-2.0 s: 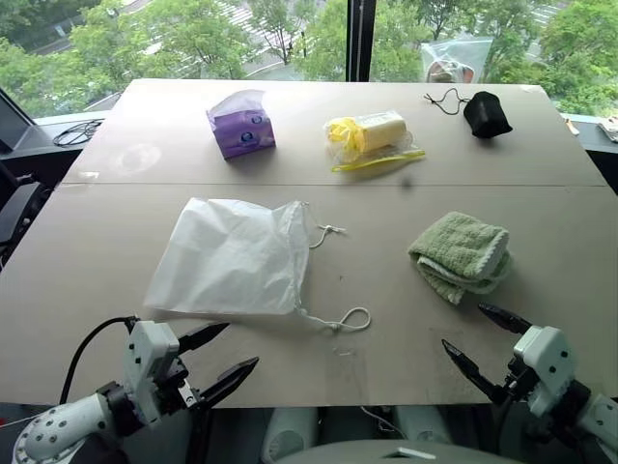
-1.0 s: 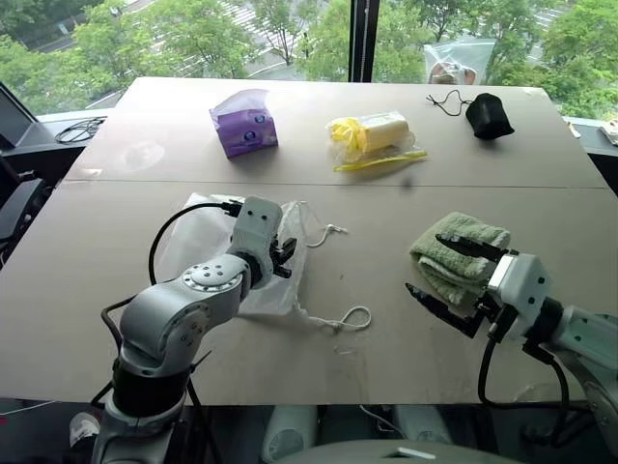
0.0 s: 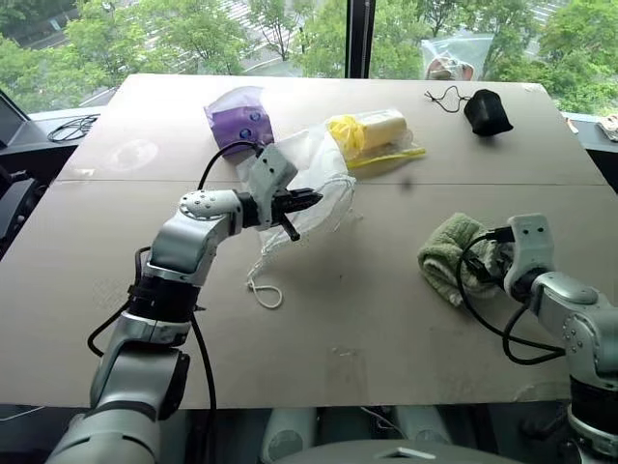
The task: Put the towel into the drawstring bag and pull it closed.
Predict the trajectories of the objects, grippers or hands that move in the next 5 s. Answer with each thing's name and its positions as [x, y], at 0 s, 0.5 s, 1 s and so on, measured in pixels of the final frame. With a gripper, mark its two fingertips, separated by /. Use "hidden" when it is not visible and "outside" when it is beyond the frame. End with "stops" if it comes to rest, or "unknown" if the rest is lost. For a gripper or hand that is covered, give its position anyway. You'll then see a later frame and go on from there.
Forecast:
white drawstring bag: [297, 186] [301, 192] [314, 181] [314, 166] [307, 162] [313, 165] [304, 178] [280, 151] [300, 145] [266, 164] [273, 209]
green folded towel: [463, 258] [441, 257] [355, 252] [337, 241] [339, 227] [341, 230] [336, 223] [313, 206] [311, 179] [286, 192] [286, 210]
left gripper: [315, 190]/[323, 196] [325, 198]/[334, 203] [350, 201]/[358, 208] [341, 220]/[348, 225] [366, 231]/[372, 237] [369, 225]/[376, 230] [339, 193]/[346, 197] [329, 196]/[335, 200] [335, 205]/[342, 209] [338, 204]/[345, 209] [308, 170]/[316, 176]
right gripper: [478, 246]/[467, 261] [458, 246]/[449, 260] [371, 238]/[363, 246] [348, 226]/[343, 232] [354, 223]/[350, 229] [360, 224]/[355, 233] [348, 220]/[342, 225] [319, 205]/[314, 211] [337, 185]/[331, 191] [326, 201]/[316, 211] [376, 203]/[347, 233]

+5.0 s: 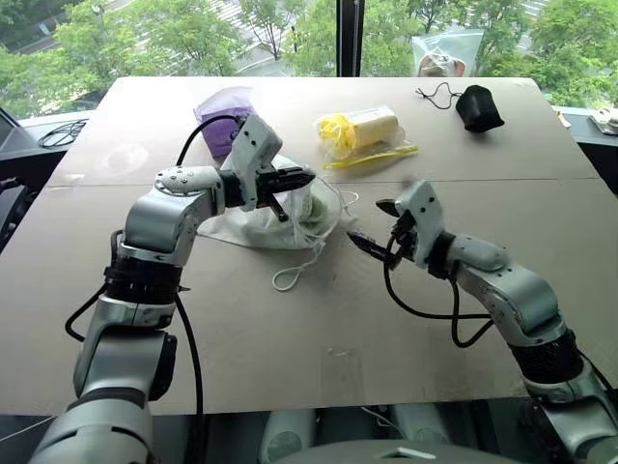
white drawstring bag: [273, 209] [275, 196] [278, 195] [281, 199] [276, 202] [270, 205] [286, 202] [328, 200] [340, 199] [344, 200] [375, 197]
green folded towel: [286, 210] [292, 205] [292, 204] [291, 209] [284, 214] [276, 219] [290, 216] [334, 209] [347, 213] [352, 212] [382, 211]
left gripper: [308, 170]/[316, 176] [306, 170]/[314, 177] [292, 173]/[299, 180] [282, 174]/[290, 181] [270, 181]/[278, 188] [257, 188]/[266, 195] [294, 187]/[302, 194] [341, 190]/[351, 202] [304, 264]/[319, 288] [338, 253]/[350, 264] [290, 205]/[298, 210]
right gripper: [376, 203]/[347, 233] [350, 202]/[328, 227] [347, 218]/[341, 223] [343, 220]/[334, 234] [337, 216]/[326, 240] [332, 211]/[318, 246] [335, 227]/[327, 236] [410, 213]/[404, 217] [429, 230]/[423, 234] [438, 222]/[432, 226] [486, 147]/[480, 152]

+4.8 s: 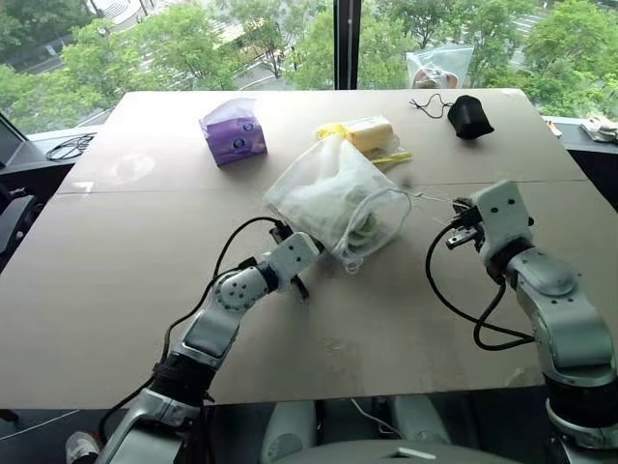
white drawstring bag: [336, 198] [433, 194] [406, 189] [399, 200] [401, 208] [397, 211] [383, 210] [375, 211] [375, 213] [372, 137] [389, 131]
green folded towel: [344, 212] [438, 209] [415, 205] [403, 216] [400, 224] [391, 224] [374, 222] [364, 223] [363, 224] [355, 145] [378, 144]
left gripper: [317, 242]/[323, 247] [251, 151]/[259, 155] [332, 200]/[344, 212] [341, 241]/[355, 256] [354, 260]/[367, 271] [351, 257]/[360, 264] [310, 226]/[318, 237] [294, 213]/[305, 231] [304, 211]/[315, 229] [190, 60]/[189, 68] [176, 50]/[177, 53]
right gripper: [459, 199]/[453, 203] [528, 69]/[520, 74] [462, 187]/[456, 193] [404, 219]/[398, 224] [396, 207]/[389, 212] [424, 187]/[418, 191] [444, 164]/[437, 167] [440, 163]/[433, 166] [434, 167]/[427, 171] [536, 89]/[530, 93] outside

